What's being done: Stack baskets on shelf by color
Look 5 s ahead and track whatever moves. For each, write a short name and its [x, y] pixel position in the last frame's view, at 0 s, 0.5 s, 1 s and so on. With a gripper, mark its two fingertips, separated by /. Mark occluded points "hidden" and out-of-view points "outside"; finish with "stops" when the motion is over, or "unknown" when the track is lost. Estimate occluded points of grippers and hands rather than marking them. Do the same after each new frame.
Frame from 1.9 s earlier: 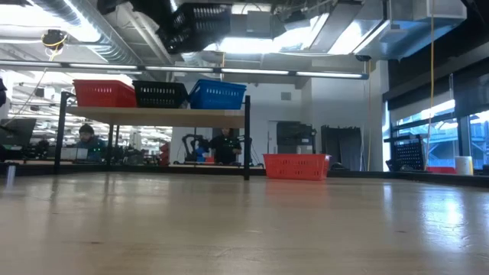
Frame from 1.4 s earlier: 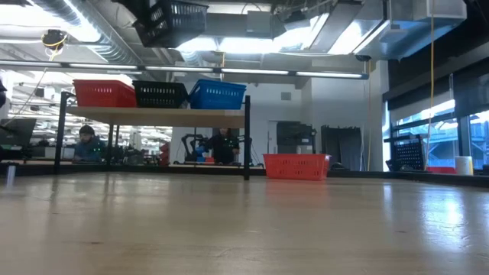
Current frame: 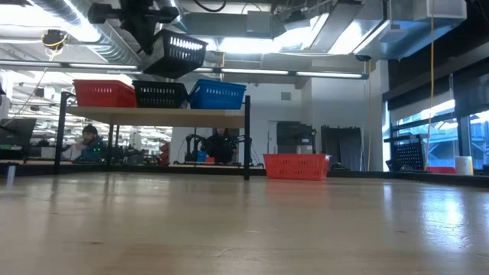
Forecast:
black plastic basket: [174, 55] [158, 57] [158, 46] [157, 58] [153, 64] [151, 69] [152, 77] [153, 85] [154, 91] stops
left gripper: [148, 55]/[152, 53] [154, 53]/[156, 50] [170, 32]/[167, 31] [173, 47]/[170, 46] [169, 57]/[166, 56] [168, 60]/[164, 60] outside outside outside outside outside
right gripper: outside outside outside outside outside outside outside outside [291, 30]/[296, 30] [303, 71]/[307, 70] [307, 119]/[310, 118]

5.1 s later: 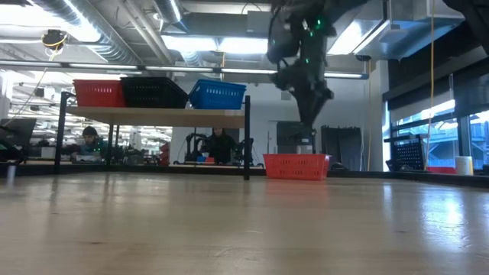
red plastic basket: [296, 167] [296, 167] [296, 167] [305, 165] [314, 164] [260, 142] [222, 144] [223, 143] [223, 143] [220, 140] [211, 131]
right gripper: [306, 130]/[310, 129] [308, 151]/[315, 154] [307, 158]/[315, 156] [316, 159]/[322, 157] [325, 159]/[329, 157] [284, 119]/[287, 117] [247, 107]/[244, 104] [249, 108]/[244, 104] [252, 108]/[244, 105] [250, 105]/[241, 102] [241, 97]/[235, 94]

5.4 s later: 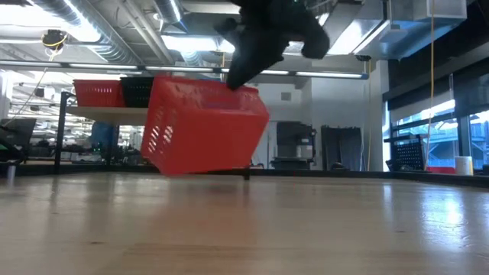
red plastic basket: [204, 125] [194, 139] [183, 153] [187, 163] [187, 163] [187, 163] [190, 163] [195, 163] [199, 163] stops
left gripper: outside outside outside outside outside [132, 71]/[139, 70] [137, 87]/[144, 86] [145, 114]/[152, 113] [153, 141]/[160, 139] [159, 145]/[166, 143] [163, 143]/[171, 138]
right gripper: [233, 90]/[229, 87] [230, 111]/[225, 107] [228, 131]/[221, 127] [222, 88]/[214, 84] [238, 23]/[232, 20] outside outside outside outside outside outside

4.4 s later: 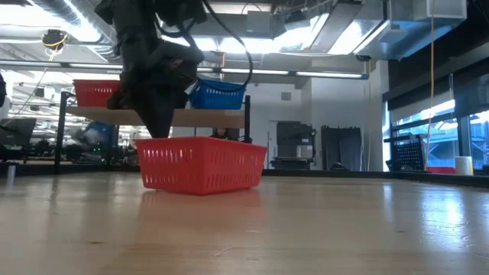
red plastic basket: [201, 164] [201, 164] [199, 164] [187, 119] [167, 69] [126, 32] [111, 41] [109, 51] [112, 61] [113, 67] [111, 74]
left gripper: [158, 147]/[164, 144] [164, 141]/[172, 135] [160, 153]/[170, 150] [154, 103]/[160, 101] [148, 63]/[153, 62] outside [86, 30]/[90, 30] [89, 38]/[93, 37] [93, 48]/[97, 46] [98, 54]/[101, 53] [102, 59]/[105, 57]

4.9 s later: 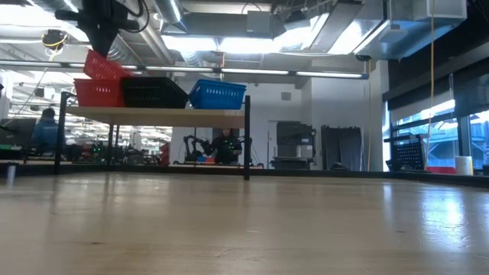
red plastic basket: [112, 74] [110, 76] [107, 78] [105, 80] [104, 90] stops
left gripper: [102, 59]/[105, 57] [101, 59]/[104, 57] [101, 58]/[104, 57] [100, 58]/[104, 57] [96, 62]/[100, 61] [100, 44]/[104, 44] outside outside outside outside outside

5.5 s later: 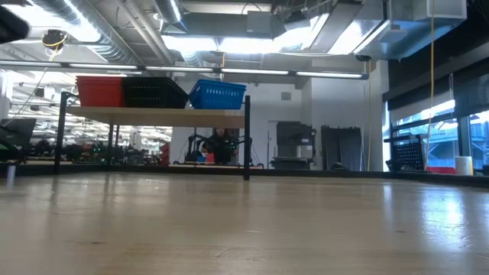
blue plastic basket: hidden hidden hidden hidden hidden [164, 5] [180, 4] [190, 3] [191, 3] [191, 3] [195, 3]

